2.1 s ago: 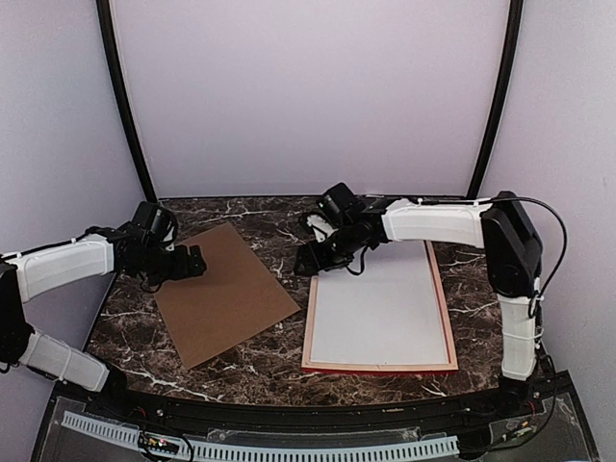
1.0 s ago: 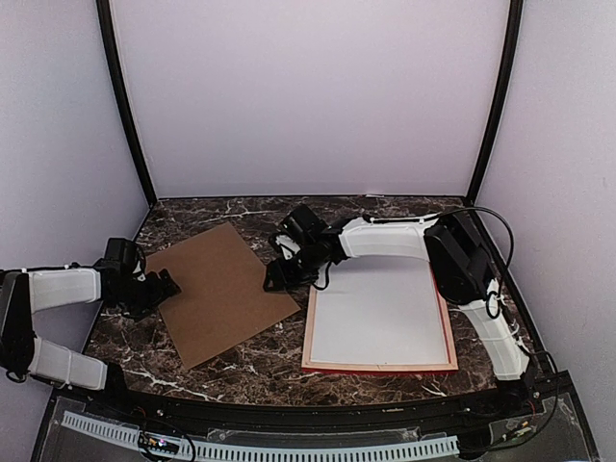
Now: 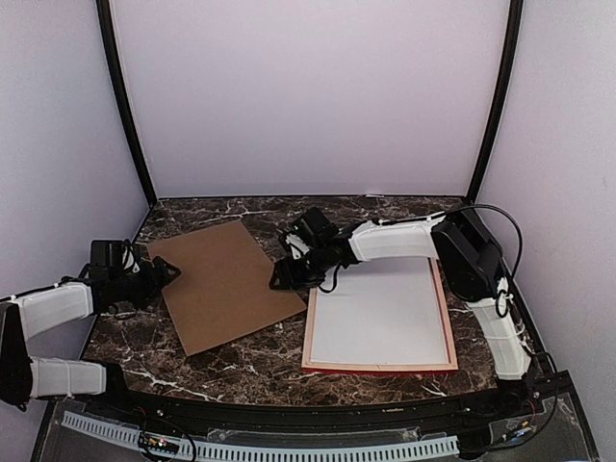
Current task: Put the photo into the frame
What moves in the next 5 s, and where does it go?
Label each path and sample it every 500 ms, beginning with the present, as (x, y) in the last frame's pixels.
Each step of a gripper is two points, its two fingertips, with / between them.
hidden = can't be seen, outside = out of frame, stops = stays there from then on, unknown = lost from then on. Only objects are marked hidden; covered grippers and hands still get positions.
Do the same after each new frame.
brown backing board: (221, 281) (214, 263) (209, 259) (204, 255) (199, 251) (195, 257) (221, 266) (243, 266) (259, 263) (286, 262) (305, 260)
robot's left gripper: (163, 291)/(181, 272) (169, 249)/(181, 233) (168, 250)/(180, 238) (171, 241)/(172, 240) (164, 220)/(164, 220) (160, 221)/(161, 220) (178, 225)/(178, 224) (204, 225)/(206, 223) (237, 224)/(243, 218) (275, 224)/(284, 217) (303, 221)/(316, 214)
robot's right gripper: (270, 288)/(288, 287) (266, 295)/(283, 293) (259, 304)/(275, 302) (259, 304)/(276, 302) (276, 302)/(295, 300) (286, 289)/(304, 287) (285, 293)/(304, 292) (277, 300)/(295, 300) (285, 296)/(302, 297) (320, 228)/(338, 234) (324, 195)/(342, 205)

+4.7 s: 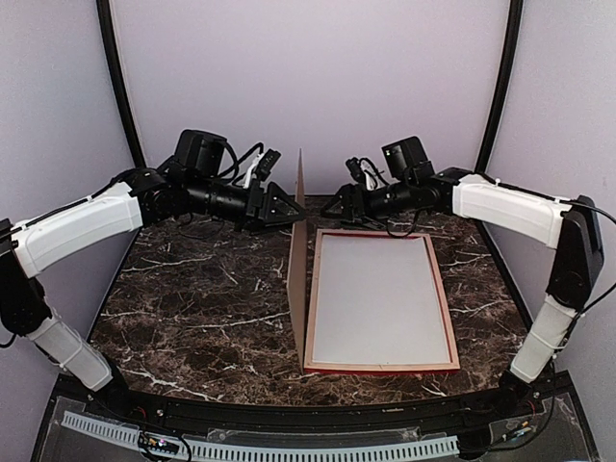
brown backing board: (298, 261) (311, 260) (322, 269) (318, 287) (312, 304) (311, 310) (311, 315) (313, 317) (314, 318) (315, 317) (317, 313)
robot's left gripper: (295, 223)/(307, 215) (310, 224)/(323, 217) (322, 225)/(334, 219) (308, 224)/(323, 221) (255, 271)/(273, 268) (234, 322)/(254, 316) (241, 325)/(260, 318) (245, 324)/(263, 316) stops
robot's right gripper: (322, 213)/(341, 220) (324, 183)/(342, 195) (330, 188)/(345, 198) (346, 234)/(346, 234) (349, 246)/(349, 246) (354, 257)/(354, 257) (355, 267)/(356, 268) (356, 276)/(358, 278) (353, 278)/(355, 279) (351, 285)/(354, 287) (348, 284)/(348, 284)

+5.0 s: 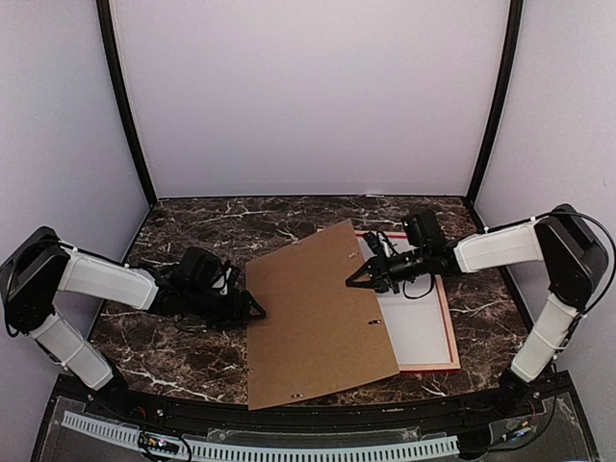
brown backing board: (315, 315) (357, 287) (400, 258) (414, 248) (419, 244) (418, 245) (408, 254) (387, 269) (352, 282) (329, 288) (319, 298)
wooden picture frame with white photo: (378, 298) (378, 298) (378, 298) (378, 298) (378, 298) (373, 301) (335, 307) (313, 312) stops
robot's left gripper: (247, 322)/(265, 316) (240, 282)/(262, 277) (251, 266)/(274, 265) (295, 281)/(315, 283) (306, 287)/(321, 290) (310, 285)/(317, 286) (278, 291)/(284, 292) (242, 304)/(247, 303) (228, 287)/(249, 281) (217, 278)/(240, 273) (220, 275)/(244, 271)
robot's right gripper: (348, 285)/(348, 285) (382, 253)/(382, 253) (442, 232)/(442, 232) (463, 222)/(463, 222) (465, 221)/(465, 221) (465, 222)/(465, 222) (457, 228)/(457, 228) (428, 240)/(428, 240) (393, 251)/(393, 251) (367, 255)/(367, 255) (355, 267)/(355, 267)

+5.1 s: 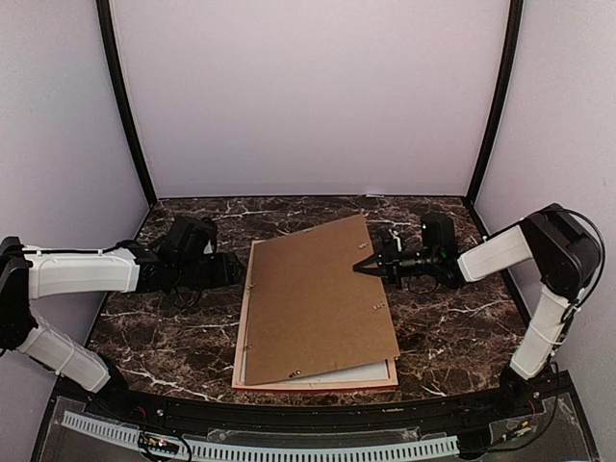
robot's left gripper: (220, 274)/(244, 270) (219, 274)/(243, 270) (220, 277)/(244, 273) (220, 278)/(244, 274) (222, 280)/(246, 276) (222, 280)/(246, 276) (222, 280)/(246, 276) (222, 280)/(246, 276) (226, 284)/(249, 281) (243, 281)/(266, 282) (246, 282)/(269, 284)
robot's right gripper: (354, 269)/(354, 269) (355, 273)/(355, 273) (354, 274)/(354, 274) (353, 276)/(353, 276) (351, 276)/(351, 276) (350, 274)/(350, 274) (350, 272)/(350, 272) (349, 275)/(349, 275) (348, 277)/(352, 283) stops

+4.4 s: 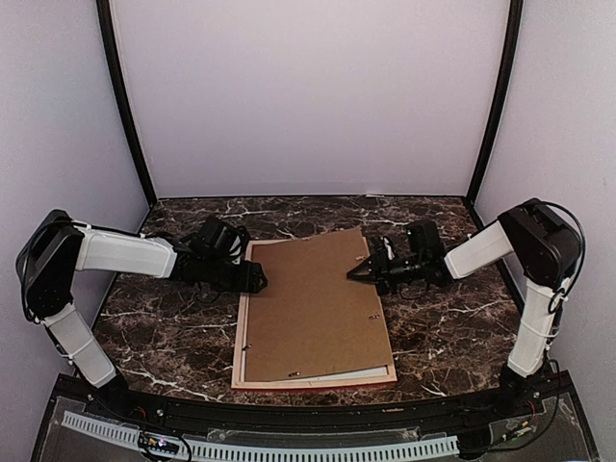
robot's left gripper: (242, 282)/(265, 283) (246, 282)/(269, 284) (239, 289)/(262, 290) (251, 306)/(274, 309) (248, 333)/(274, 339) (249, 339)/(275, 345) (249, 346)/(277, 352) (251, 344)/(279, 350) (248, 285)/(275, 291) (247, 277)/(272, 284) (232, 286)/(257, 290)

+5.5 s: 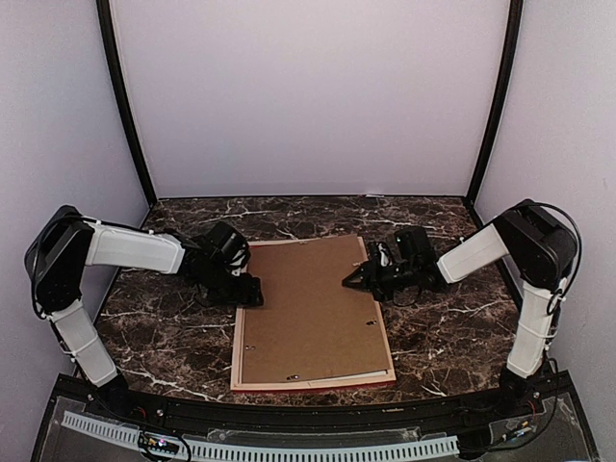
robot's left gripper: (238, 302)/(262, 302) (239, 304)/(263, 302) (236, 296)/(260, 294) (269, 284)/(292, 285) (303, 310)/(324, 310) (300, 310)/(322, 310) (295, 314)/(316, 314) (279, 296)/(303, 298) (228, 272)/(259, 273) (224, 281)/(254, 287) (221, 279)/(251, 286)
robot's right gripper: (343, 284)/(350, 290) (338, 283)/(350, 291) (337, 284)/(352, 292) (336, 284)/(352, 292) (336, 285)/(352, 292) (335, 285)/(355, 292) (349, 276)/(370, 283) (357, 257)/(381, 259) (355, 262)/(379, 263) (355, 270)/(376, 270) (363, 285)/(375, 285)

